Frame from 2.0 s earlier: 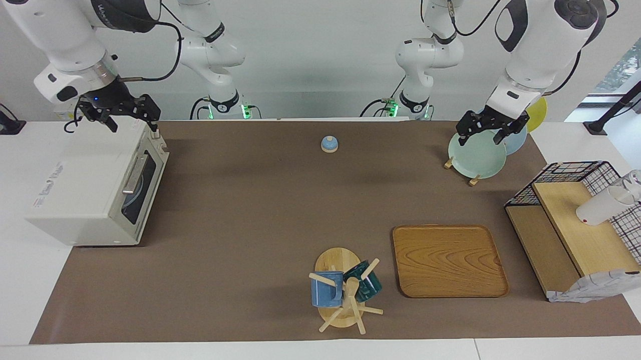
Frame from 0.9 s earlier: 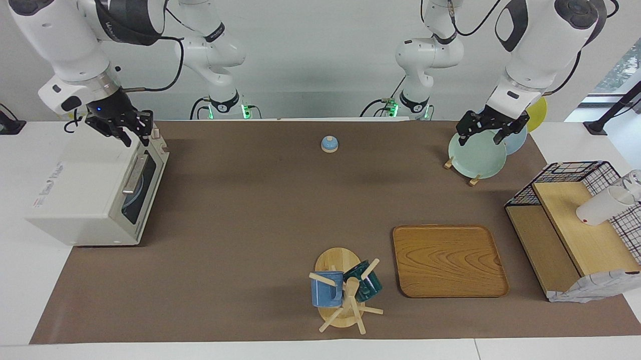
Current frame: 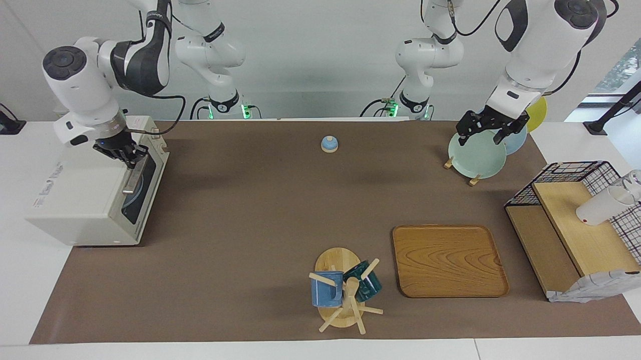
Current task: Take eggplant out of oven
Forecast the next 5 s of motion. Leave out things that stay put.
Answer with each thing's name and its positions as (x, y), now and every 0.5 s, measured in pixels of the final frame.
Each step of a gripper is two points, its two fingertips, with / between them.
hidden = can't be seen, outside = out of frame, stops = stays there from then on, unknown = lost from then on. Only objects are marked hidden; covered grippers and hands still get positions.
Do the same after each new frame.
oven door with glass window: (142, 187) (142, 187) (156, 192) (169, 199) (174, 202) stops
light blue plate: (130, 189) (130, 189) (130, 189) (136, 189) (140, 190) (142, 190) (143, 191) (143, 191) (157, 191) (201, 187) (270, 183)
dark purple eggplant: hidden hidden hidden (135, 192) (141, 192) (143, 192) (144, 192) (144, 192) (160, 191) (206, 186) (275, 181)
robot's right gripper: (132, 166)/(132, 166) (137, 170)/(138, 170) (173, 181)/(173, 181) (200, 201)/(200, 201) (203, 204)/(203, 204) (197, 196)/(203, 196) (160, 185)/(185, 188) (166, 192)/(179, 194) (173, 190)/(175, 190) (235, 179)/(236, 179) (323, 190)/(324, 190)

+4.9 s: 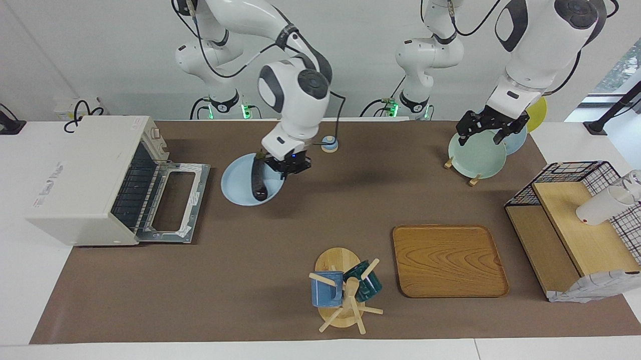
oven door with glass window: (174, 203) (174, 203) (174, 203) (174, 203) (174, 203) (174, 203) (174, 203) (173, 201) (171, 199) (157, 192) (143, 187)
light blue plate: (252, 180) (324, 193) (328, 198) stops
dark purple eggplant: (258, 178) (327, 191) (330, 196) stops
robot's left gripper: (464, 143)/(496, 141) (464, 143)/(496, 141) (464, 143)/(496, 141) (464, 143)/(496, 141) (460, 143)/(492, 142) (402, 147)/(433, 149) (340, 166)/(368, 168) (323, 177)/(350, 179) (314, 189)/(340, 190) (314, 196)/(339, 196) (320, 201)/(341, 201)
robot's right gripper: (307, 184)/(307, 184) (349, 193)/(350, 193) (350, 198)/(359, 200) (280, 192)/(290, 195) (236, 200)/(239, 201) (217, 202)/(217, 202) (206, 201)/(206, 201) (203, 199)/(203, 199) (198, 192)/(198, 192) (172, 176)/(172, 176) (136, 156)/(136, 156)

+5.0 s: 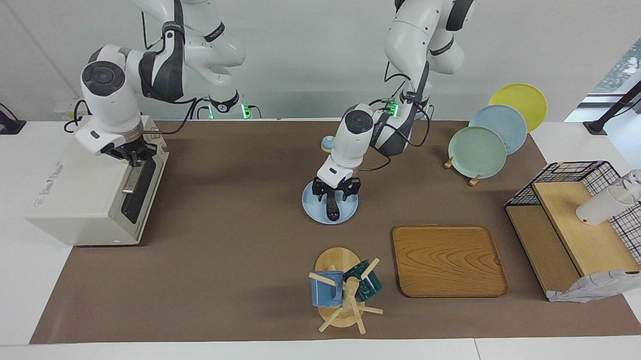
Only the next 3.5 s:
dark purple eggplant: (332, 199) (332, 199) (365, 205) (424, 222) (453, 248) (449, 257) stops
robot's left gripper: (320, 201)/(341, 201) (325, 202)/(334, 202) (346, 204)/(354, 203) (423, 223)/(432, 222) (447, 256)/(455, 255) (445, 262)/(455, 260) (451, 249)/(479, 245) (470, 191)/(501, 188)
robot's right gripper: (137, 155)/(137, 155) (136, 128)/(144, 128) (125, 127)/(157, 127) (130, 128)/(167, 128) (131, 129)/(168, 129) (131, 128)/(168, 128) (124, 128)/(161, 129) (122, 127)/(159, 129)

